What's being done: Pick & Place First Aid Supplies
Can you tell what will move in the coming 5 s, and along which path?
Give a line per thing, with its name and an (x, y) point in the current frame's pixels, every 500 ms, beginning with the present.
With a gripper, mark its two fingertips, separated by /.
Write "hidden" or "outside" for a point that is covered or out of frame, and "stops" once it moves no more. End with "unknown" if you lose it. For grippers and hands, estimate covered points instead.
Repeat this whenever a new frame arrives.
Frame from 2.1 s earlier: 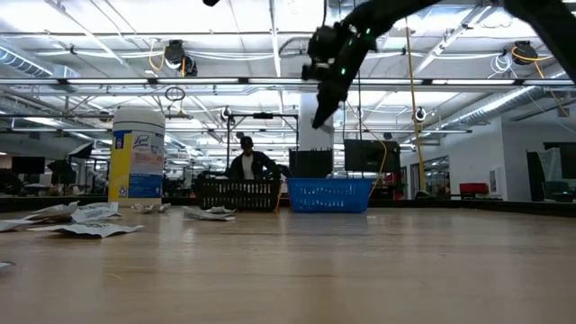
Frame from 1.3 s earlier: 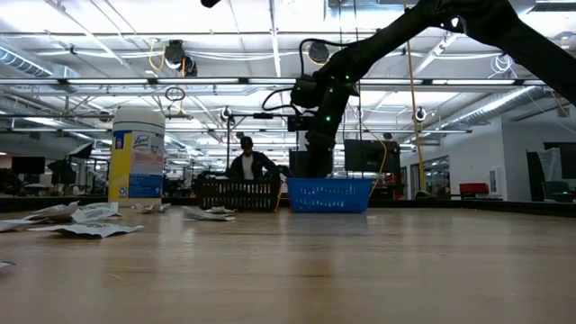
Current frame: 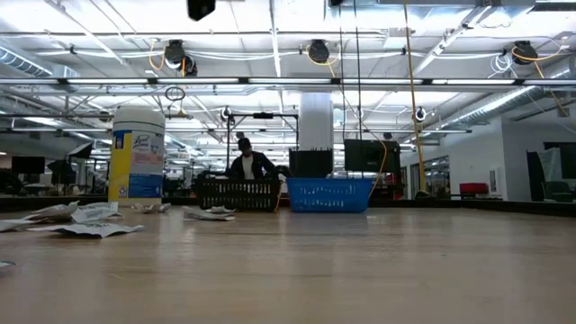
small white first aid packet: (202, 213) (202, 213) (202, 213) (202, 213) (198, 213) (190, 194) (220, 99) (245, 4) hidden hidden hidden
small white first aid packet: (220, 211) (220, 211) (220, 211) (220, 211) (217, 211) (206, 212) stops
white packet with red print: (216, 217) (216, 217) (216, 217) (216, 217) (213, 217) (202, 216) stops
robot's left gripper: outside (212, 51)/(205, 32) (203, 137)/(192, 132) (211, 192)/(200, 192) (203, 220)/(194, 224) (189, 220)/(189, 220) (228, 106)/(228, 105) outside outside outside outside

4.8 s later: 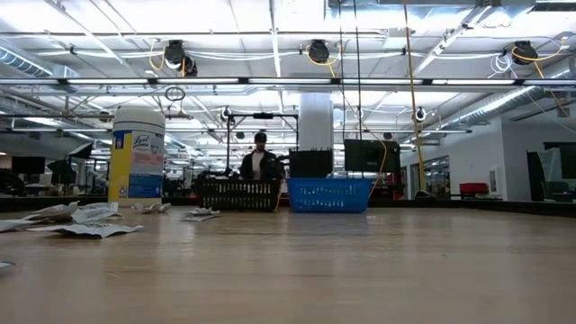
small white first aid packet: hidden hidden hidden hidden (324, 67) (330, 116) (324, 165) hidden hidden hidden hidden
robot's left gripper: outside outside outside outside outside outside outside outside outside outside (232, 5)/outside
robot's right gripper: outside outside outside outside (316, 37)/(316, 37) (325, 119)/(325, 119) (317, 155)/(317, 155) (313, 175)/(312, 173) (298, 149)/(302, 148) (284, 39)/(286, 48) outside

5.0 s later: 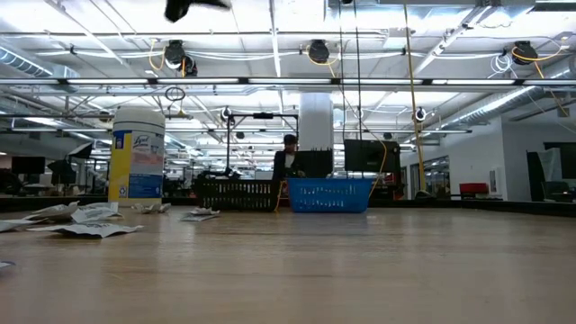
small white first aid packet: (160, 208) (160, 208) (160, 208) (160, 208) (160, 208) (164, 192) (181, 128) (210, 42) hidden hidden hidden
robot's left gripper: (232, 5)/outside (163, 80)/(183, 70) (134, 127)/(157, 128) (136, 185)/(160, 185) (143, 217)/(168, 216) (161, 203)/(163, 203) (182, 133)/(182, 133) (215, 29)/(215, 29) outside outside outside

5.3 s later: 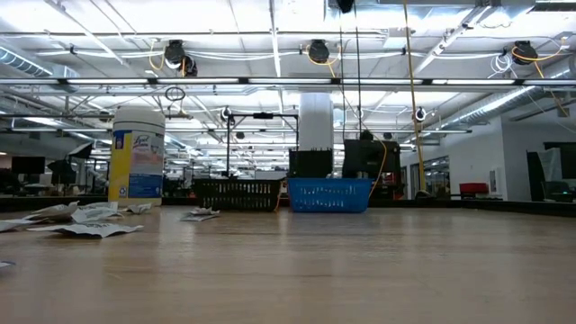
robot's left gripper: outside outside outside outside outside outside outside outside (226, 44)/(239, 29) (185, 94)/(207, 89) (191, 143)/(215, 144)
robot's right gripper: outside (336, 57)/(336, 57) (329, 106)/(328, 106) (330, 130)/(330, 130) (327, 168)/(327, 168) (322, 180)/(321, 178) (298, 114)/(301, 117) outside outside outside outside

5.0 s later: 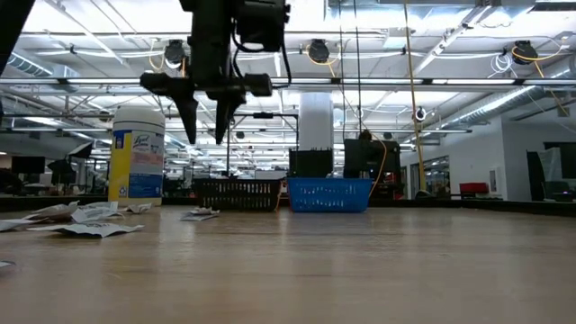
small white first aid packet: (204, 212) (204, 212) (207, 212) (210, 212) (216, 156) (223, 61) hidden hidden hidden (336, 10) (346, 57)
robot's left gripper: (191, 143)/(215, 144) (196, 196)/(222, 200) (190, 212)/(215, 216) (220, 217)/(221, 217) (244, 159)/(245, 159) (236, 57)/(236, 57) outside outside outside outside outside
robot's right gripper: outside outside outside outside outside outside outside outside outside outside (331, 53)/(331, 53)

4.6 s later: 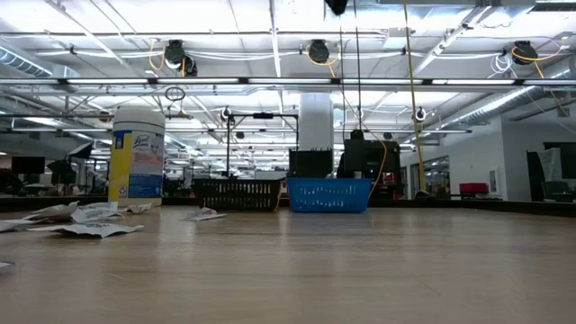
small white first aid packet: (336, 10) (348, 68) (336, 102) (335, 123) hidden hidden hidden hidden hidden hidden hidden
robot's left gripper: outside outside outside outside outside outside outside outside outside (178, 46)/(194, 35) (169, 126)/(190, 121)
robot's right gripper: outside (342, 66)/(342, 66) (340, 103)/(340, 103) (335, 125)/(335, 125) (327, 161)/(327, 161) (317, 182)/(317, 181) (304, 157)/(305, 156) (291, 63)/(294, 70) outside outside outside

